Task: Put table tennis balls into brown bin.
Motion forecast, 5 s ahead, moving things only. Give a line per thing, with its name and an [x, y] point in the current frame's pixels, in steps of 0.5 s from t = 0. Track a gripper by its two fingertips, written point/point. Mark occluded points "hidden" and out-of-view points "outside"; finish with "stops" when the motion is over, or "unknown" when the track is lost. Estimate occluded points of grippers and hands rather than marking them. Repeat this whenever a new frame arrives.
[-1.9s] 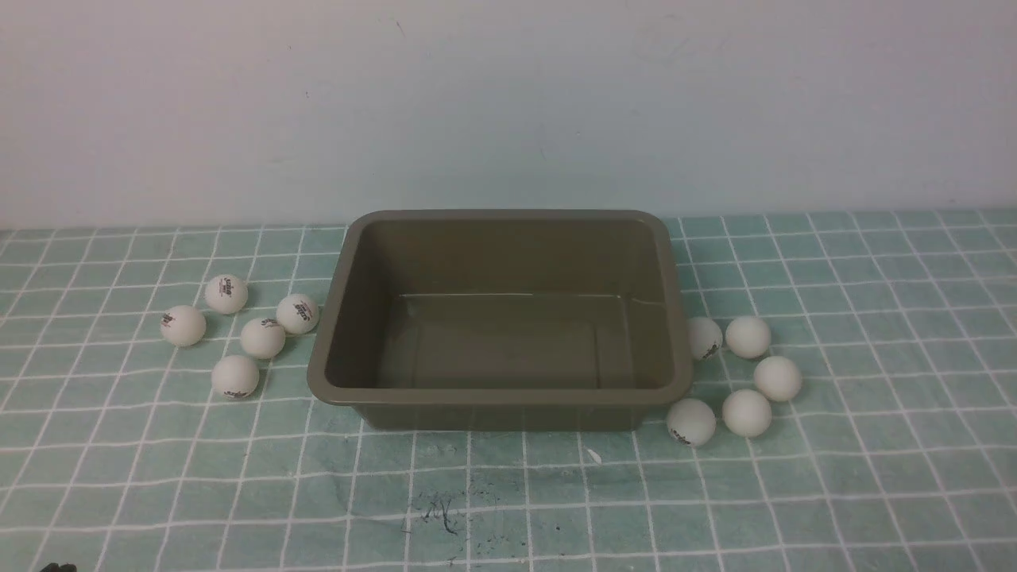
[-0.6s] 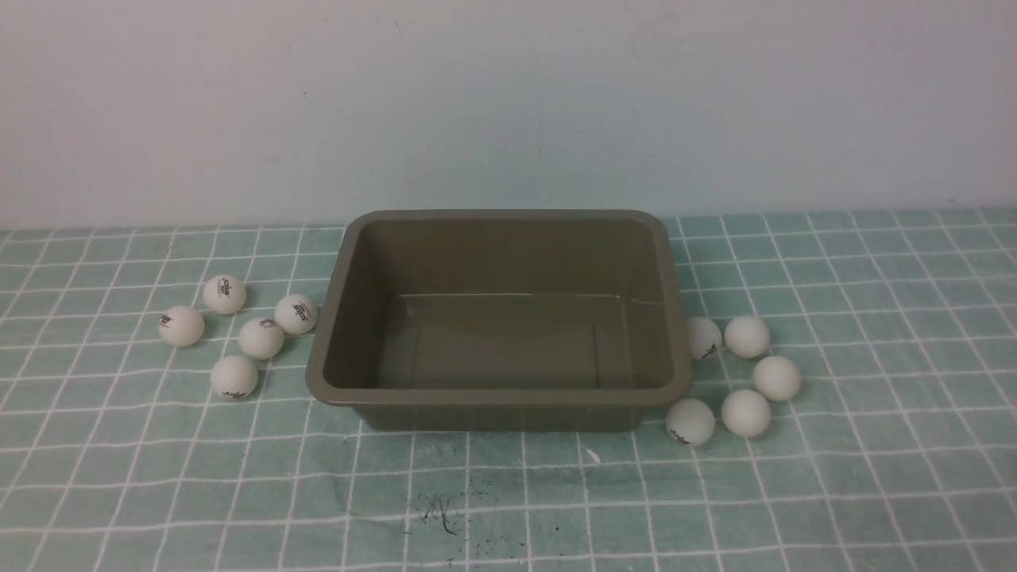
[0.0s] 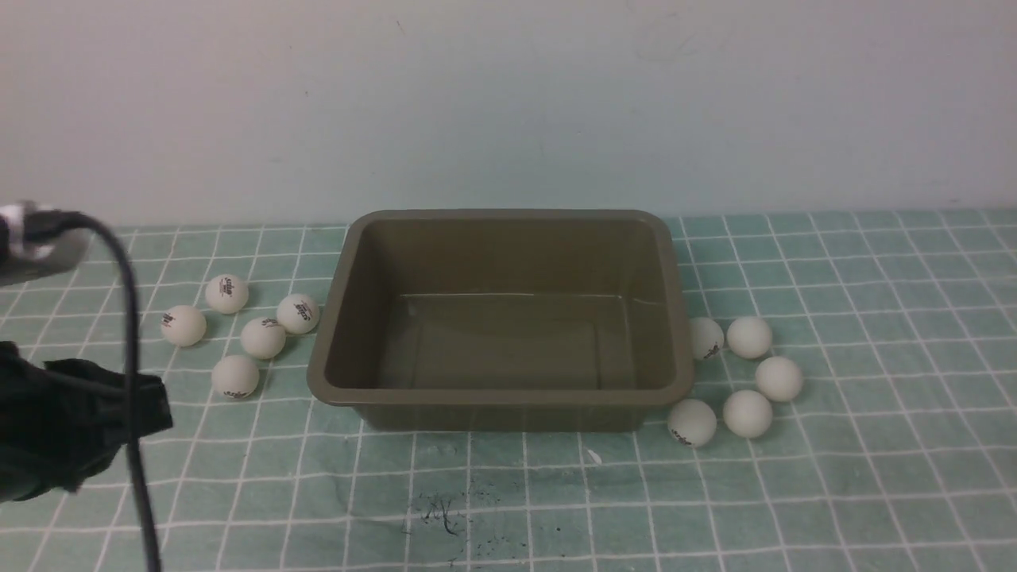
white table tennis ball: [235, 377] [235, 377] hidden hidden hidden [400, 387] [432, 395] [456, 394] [458, 392] [443, 391] [441, 393]
white table tennis ball: [777, 378] [777, 378] [777, 378] [777, 378] [781, 378] [783, 324] [696, 286] [548, 335] [491, 304] [445, 299] [451, 296]
white table tennis ball: [183, 326] [183, 326] [183, 326] [183, 326] [183, 326] [183, 326] [183, 326] [183, 326] hidden [410, 337] [475, 352]
white table tennis ball: [747, 413] [747, 413] [747, 413] [747, 413] [747, 413] [747, 413] [747, 413] [747, 413] [747, 413] [774, 338] [629, 334]
robot's left gripper: [149, 392]/[149, 392] [188, 384]/[188, 384] [209, 371]/[249, 373] [225, 386]/[261, 388] [306, 296]/[345, 303] [245, 227]/[276, 230] [141, 283]/[161, 284] [173, 331]/[209, 332] [251, 221]/[288, 223] [293, 228]/[317, 231] [197, 260]/[228, 260]
robot's right gripper: outside outside [982, 371]/[982, 371] [933, 339]/[934, 339] [777, 338]/[832, 339] [778, 367]/[817, 367] [621, 244]/[659, 237] [831, 235]/[871, 230] [743, 384]/[797, 383] [743, 347]/[783, 345] [589, 241]/[648, 225]

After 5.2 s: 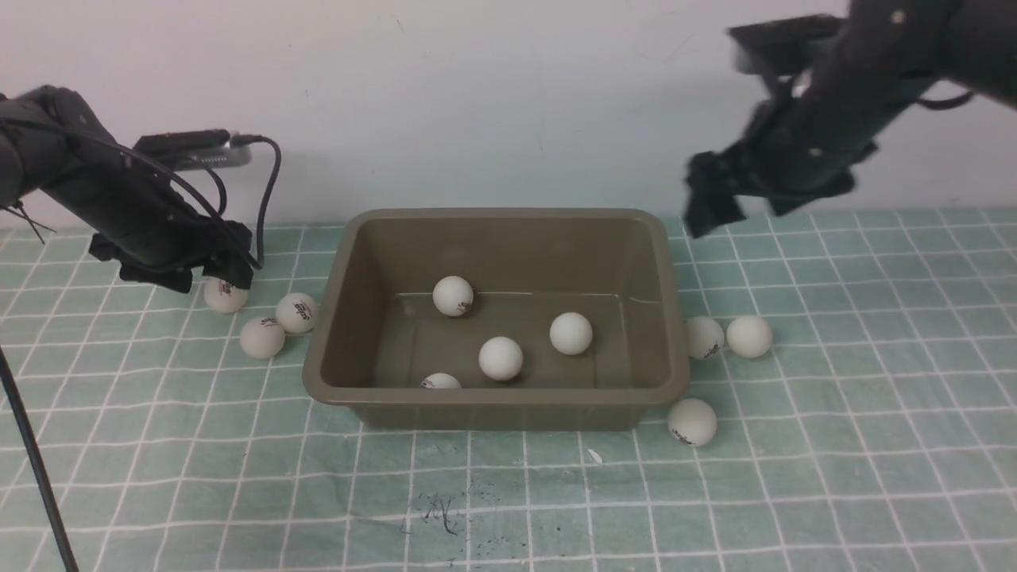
white table tennis ball: [440, 394] [437, 392] [438, 391] [440, 391] [443, 391] [439, 386] [438, 386] [438, 386] [439, 387] [431, 385] [420, 386]
white table tennis ball: [453, 296] [482, 300] [495, 301] [496, 300] [484, 300] [472, 297] [468, 297] [464, 297] stops
white table tennis ball: [501, 357] [541, 317] [532, 315] [532, 317] [527, 319] [520, 321] [516, 320] [513, 319] stops
white table tennis ball: [570, 332] [553, 367] [574, 357] [565, 336] [558, 342] [548, 345] [544, 345] [540, 345] [545, 344] [567, 343] [580, 342]
white table tennis ball: [226, 294] [224, 294] hidden [431, 337] [477, 361] [526, 383] [540, 388] [548, 392] [530, 389] stops
white table tennis ball: [748, 337] [755, 327] [710, 338] [595, 392] [613, 398] [607, 396] [607, 396] [607, 396] [604, 396] [589, 396] [589, 396]
white table tennis ball: [262, 338] [262, 338] [262, 338] [262, 338] [262, 338] [262, 338] [312, 297] [379, 282] [492, 354] stops
white table tennis ball: [297, 313] [297, 313] [297, 313] [297, 313] [297, 313] [299, 311] [302, 306] [305, 302] [305, 302] [298, 301] [275, 304]
white table tennis ball: [701, 338] [701, 338] hidden hidden hidden [659, 331] [659, 331] [659, 331] [659, 331] [668, 327] [690, 299]
white table tennis ball: [691, 421] [691, 421] [691, 421] [691, 421] [691, 421] [691, 421] [677, 413] [666, 407] stops
brown plastic bin: [497, 318] [497, 318] [497, 318] [497, 318] [497, 318] [486, 315] stops
robot's left gripper: [199, 281]/[249, 279] [209, 307]/[242, 306] [296, 187]/[330, 193] [323, 222]/[372, 237] [197, 331]/[201, 331] [248, 328]/[295, 335] [217, 252]/[253, 259] [372, 275]/[416, 285] [206, 232]/[269, 230] [277, 296]/[328, 292] [246, 287]/[281, 288]
robot's right gripper: [698, 223]/[771, 207] [727, 339]/[783, 336] [668, 229]/[705, 229] [670, 238]/[728, 220] [759, 399]/[767, 398] [675, 420]/[731, 411] [750, 340]/[750, 340] [685, 329]/[731, 325] [685, 316]/[739, 319] [647, 326]/[695, 329] [699, 289]/[733, 291]

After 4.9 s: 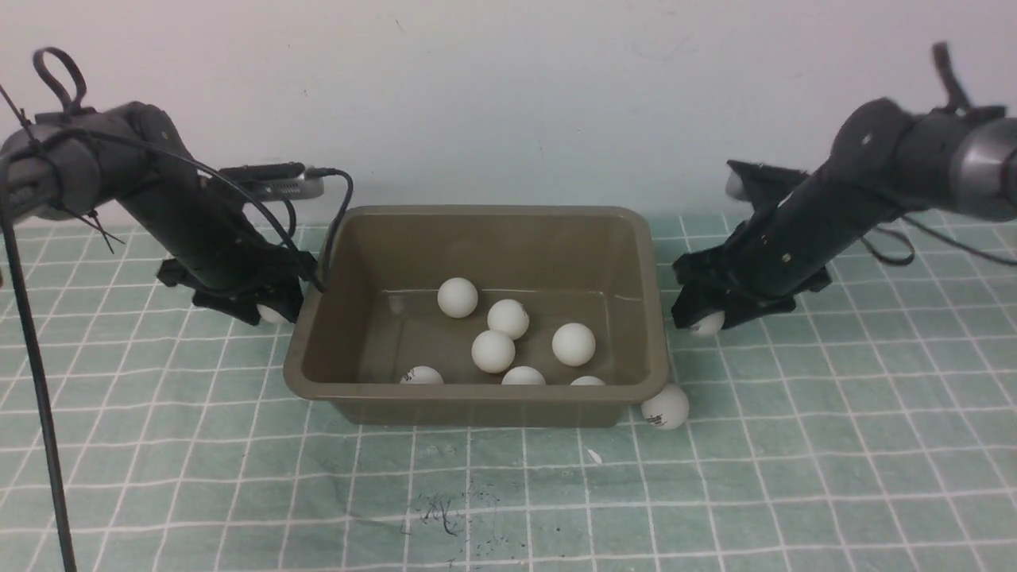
white table tennis ball: [458, 297] [458, 297] [458, 297] [457, 297] [451, 294] [451, 294] [381, 288] stops
white table tennis ball: [574, 343] [595, 342] [588, 341] [595, 311] [588, 304] [590, 315] [586, 331] [584, 329] stops
white table tennis ball: [588, 396] [590, 396] [583, 396] [574, 395] [559, 391] [548, 391] stops
white table tennis ball: [275, 304] hidden [425, 337] [444, 352] [442, 343] stops
white table tennis ball: [704, 315] [630, 263] [554, 300] [517, 294] [513, 292] [528, 292] stops
white table tennis ball: [666, 407] [666, 407] [666, 407] [666, 407] hidden [583, 222] [591, 369] [592, 380] [593, 391] stops
robot's left gripper: [271, 316]/[304, 315] [363, 230]/[396, 234] [281, 237]/[287, 238] [252, 278]/[252, 278] [254, 277]/[254, 277] [220, 245]/[220, 245] [176, 281]/[176, 281] [193, 304]/[193, 304] [141, 351]/[141, 351] [15, 522]/[15, 522] outside
robot's right gripper: [678, 317]/[711, 319] [601, 265]/[638, 259] [808, 331]/[856, 325] [666, 417]/[710, 397] [663, 413]/[696, 397] [569, 239]/[609, 227] [750, 168]/[762, 164] outside outside outside outside

